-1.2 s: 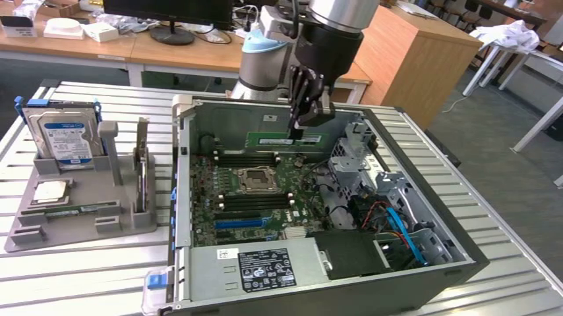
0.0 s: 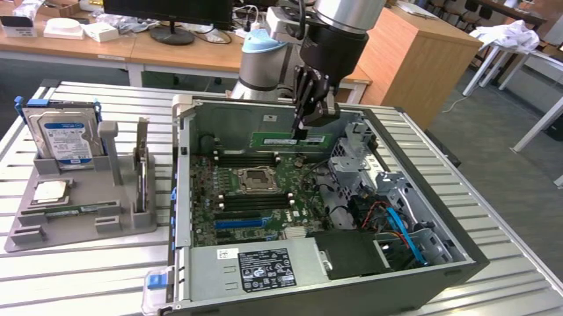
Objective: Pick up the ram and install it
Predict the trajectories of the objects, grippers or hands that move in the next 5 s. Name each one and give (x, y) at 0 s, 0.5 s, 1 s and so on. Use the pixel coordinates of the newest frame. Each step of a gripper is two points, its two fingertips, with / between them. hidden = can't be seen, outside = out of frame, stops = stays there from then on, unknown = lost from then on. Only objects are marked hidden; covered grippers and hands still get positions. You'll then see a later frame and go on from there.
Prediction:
green RAM stick: (290, 140) (292, 142) (293, 143) (294, 145) (296, 146) (296, 147) (296, 149) (296, 150) stops
gripper: (297, 136)/(297, 137) (297, 137)/(297, 137) (297, 138)/(297, 139) (299, 140)/(300, 141) (301, 142)/(301, 143) (302, 144)/(302, 145) (302, 146)/(302, 146) (302, 147)/(302, 147) stops

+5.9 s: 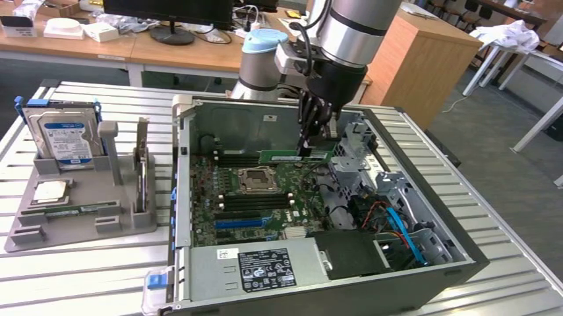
green RAM stick: (296, 157) (296, 159) (295, 162) (294, 164) (293, 166) (293, 168) (292, 169) (292, 171) (291, 172) stops
gripper: (302, 154)/(302, 154) (301, 155)/(301, 156) (301, 157)/(301, 157) (300, 158)/(300, 159) (299, 162)/(299, 163) (298, 165)/(298, 166) (297, 167)/(298, 167) (297, 168)/(297, 169) stops

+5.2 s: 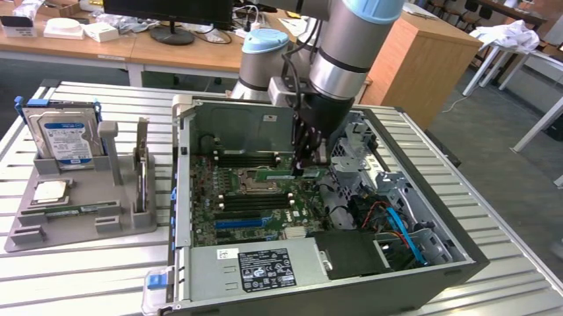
green RAM stick: (289, 176) (289, 177) (289, 178) (288, 178) (287, 179) (286, 179) (286, 180) (285, 180) (284, 180) (280, 180) (278, 177)
gripper: (295, 173)/(295, 174) (295, 174)/(295, 175) (294, 176)/(294, 176) (293, 177)/(294, 177) (292, 177)/(293, 178) (291, 178)/(292, 178) (291, 177)/(291, 178) (291, 177)/(291, 178) (288, 177)/(288, 178) (284, 178)/(284, 178) (282, 173)/(282, 174)

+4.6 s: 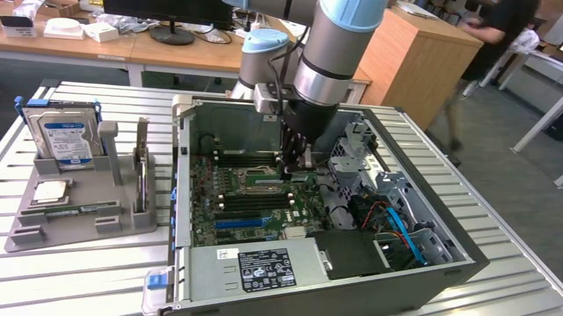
green RAM stick: (280, 180) (278, 176) (276, 175) (274, 176) (272, 177) (271, 178) (270, 180) (268, 181) (267, 183) stops
gripper: (284, 177)/(284, 178) (282, 173)/(282, 173) (281, 173)/(281, 173) (278, 174)/(278, 174) (277, 175)/(277, 175) (276, 177)/(276, 177) (276, 178)/(276, 178) (275, 179)/(275, 179) (274, 180)/(274, 181) stops

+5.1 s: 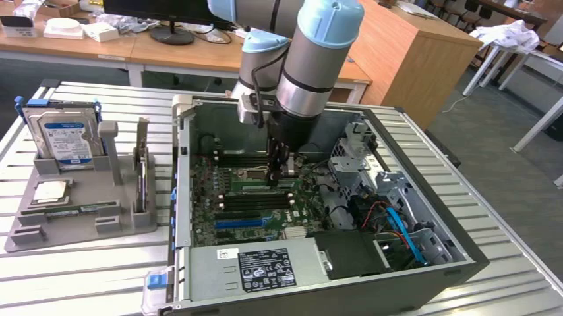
green RAM stick: (263, 186) (262, 188) (261, 190) (261, 192) (260, 193) (259, 194) (259, 195) (258, 196) stops
gripper: (270, 183)/(271, 184) (270, 186)/(270, 186) (268, 188)/(269, 188) (267, 189)/(267, 190) (267, 190)/(267, 191) (266, 191)/(266, 192) (266, 192)/(266, 193) (265, 193)/(266, 194) stops

